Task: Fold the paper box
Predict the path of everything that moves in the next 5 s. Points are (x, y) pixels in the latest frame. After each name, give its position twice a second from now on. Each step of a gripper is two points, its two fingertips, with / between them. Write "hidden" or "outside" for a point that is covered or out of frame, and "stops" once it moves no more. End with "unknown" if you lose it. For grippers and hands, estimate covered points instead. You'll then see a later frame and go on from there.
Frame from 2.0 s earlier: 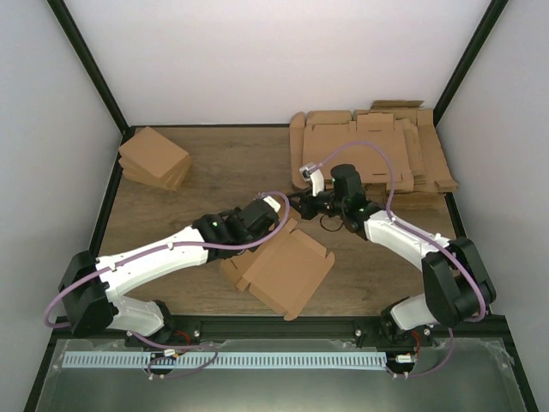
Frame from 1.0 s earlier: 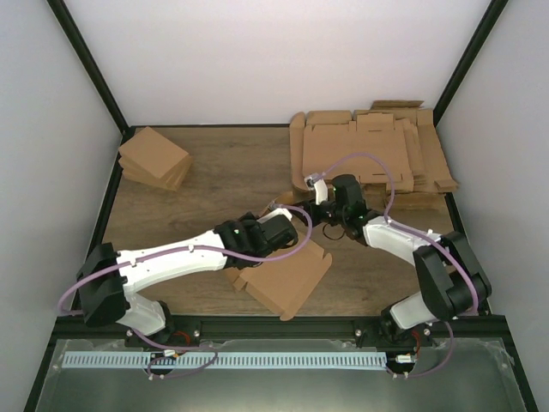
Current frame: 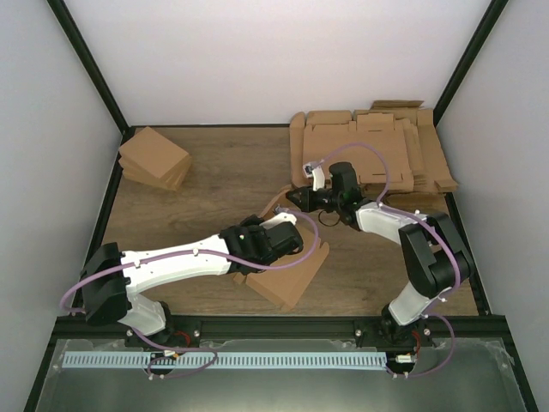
brown cardboard box blank: (282, 251) (282, 249) (283, 252) (283, 255) (284, 258) (285, 262) stops
robot's left gripper: (259, 221)/(259, 221) (259, 220)/(260, 220) (260, 220)/(260, 220) (260, 220)/(260, 221) (261, 223)/(261, 223) (262, 225)/(262, 225) (264, 227)/(264, 227) (264, 227)/(264, 227) (265, 226)/(266, 228) (263, 205)/(284, 223) (240, 212)/(255, 214)
robot's right gripper: (288, 195)/(288, 195) (286, 192)/(287, 191) (291, 198)/(294, 196) (294, 185)/(298, 183) (288, 192)/(291, 191) (288, 206)/(290, 205) (289, 214)/(292, 212) (288, 213)/(291, 211) (287, 212)/(288, 211) (287, 214)/(288, 214) (289, 217)/(289, 217)

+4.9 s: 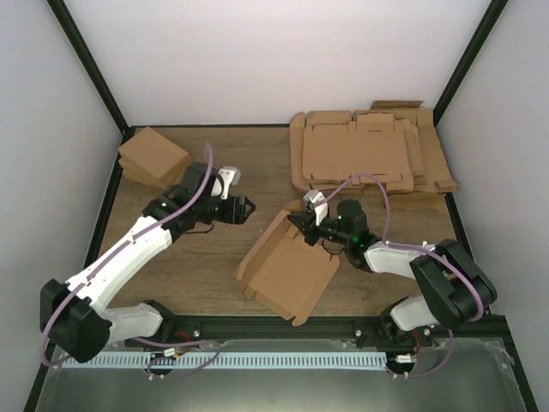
brown cardboard box blank: (287, 264) (288, 265) (291, 266) (294, 267) (295, 266) (295, 266) (295, 266) (296, 266) stops
robot's left gripper: (237, 204)/(254, 207) (257, 223)/(267, 225) (265, 233)/(272, 234) (271, 235)/(277, 237) (270, 233)/(276, 235) (270, 233)/(276, 234) (270, 232)/(276, 234) (271, 233)/(277, 234) (271, 233)/(278, 235) (275, 234)/(281, 236) (278, 236)/(285, 238)
robot's right gripper: (289, 217)/(289, 217) (289, 219)/(290, 219) (288, 220)/(288, 219) (291, 232)/(294, 229) (298, 233)/(306, 229) (302, 230)/(312, 229) (296, 227)/(305, 227) (291, 227)/(298, 227) (292, 232)/(297, 232) (292, 235)/(296, 234) (294, 236)/(300, 235)

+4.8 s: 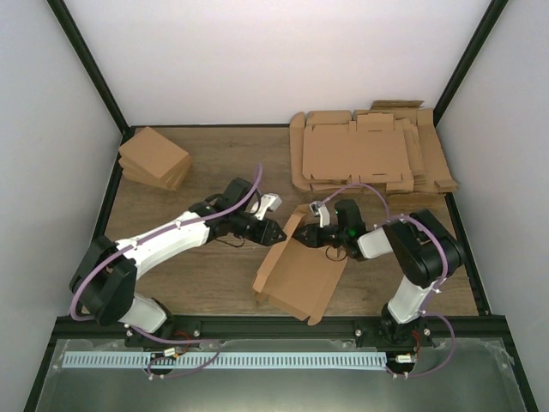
robot's right gripper: (292, 235)/(296, 234) (298, 233)/(305, 231) (312, 213)/(325, 208) (313, 187)/(337, 181) (307, 213)/(325, 201) (304, 219)/(320, 207) (307, 220)/(320, 212) (301, 218)/(314, 208) (302, 215)/(307, 209) (301, 215)/(301, 215) (308, 220)/(308, 220)

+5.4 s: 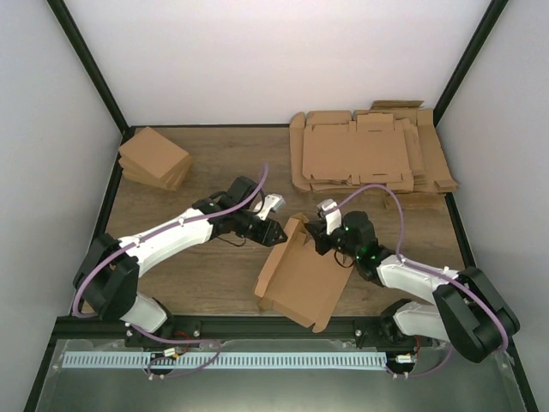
brown cardboard box blank: (305, 274) (310, 271) (313, 271) (317, 270) stops
robot's left gripper: (279, 236)/(285, 238) (279, 236)/(286, 239) (288, 237)/(294, 240) (291, 236)/(298, 239) stops
robot's right gripper: (305, 225)/(305, 225) (300, 229)/(300, 229) (304, 232)/(304, 232) (301, 243)/(306, 241) (302, 243)/(311, 238) (322, 222)/(336, 218) (311, 227)/(322, 224) (303, 232)/(312, 225) (299, 234)/(309, 225) (306, 234)/(319, 223) (321, 219)/(338, 212)

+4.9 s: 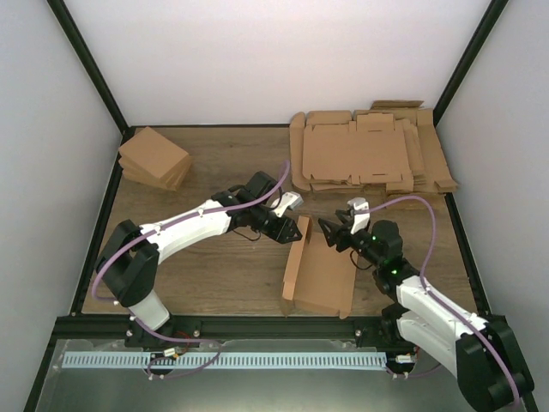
brown cardboard box blank: (318, 269) (318, 269) (318, 268) (319, 265) (317, 262) (307, 257) (297, 252) (290, 248) (287, 247) stops
robot's left gripper: (293, 234)/(299, 237) (293, 234)/(299, 237) (293, 234)/(299, 237) (291, 232)/(297, 235) (288, 231)/(294, 233) (288, 230)/(293, 232) (281, 220)/(291, 226) (254, 197)/(277, 207) (248, 206)/(271, 215) (255, 197)/(277, 205) (257, 190)/(278, 195)
robot's right gripper: (320, 219)/(337, 212) (319, 229)/(335, 225) (309, 231)/(321, 226) (305, 229)/(315, 223) (296, 228)/(304, 220) (293, 225)/(298, 220) (297, 219)/(298, 218) (308, 212)/(309, 212) (306, 215)/(311, 214) (304, 211)/(310, 209) (303, 206)/(312, 201)

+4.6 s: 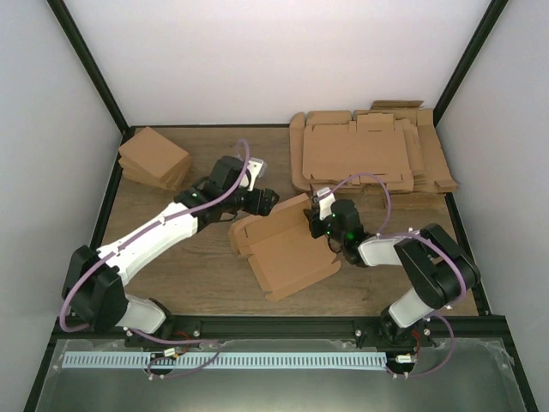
brown cardboard box blank: (286, 246) (286, 246) (287, 246) (289, 245) (289, 245) (289, 245) (289, 245) (290, 245) (288, 236) (285, 225) (283, 214)
robot's left gripper: (256, 190)/(278, 197) (260, 189)/(280, 194) (267, 193)/(283, 197) (250, 188)/(271, 192) (213, 195)/(242, 198) (206, 217)/(234, 215) (212, 228)/(239, 226) (217, 229)/(241, 227) (217, 226)/(242, 224) (210, 201)/(237, 199) (229, 226)/(249, 222)
robot's right gripper: (305, 211)/(311, 208) (303, 204)/(311, 199) (307, 198)/(309, 198) (308, 197)/(313, 195) (309, 214)/(337, 200) (321, 218)/(348, 214) (312, 222)/(331, 218) (309, 211)/(324, 208) (311, 203)/(317, 202) (319, 194)/(320, 195) (319, 195)/(320, 195)

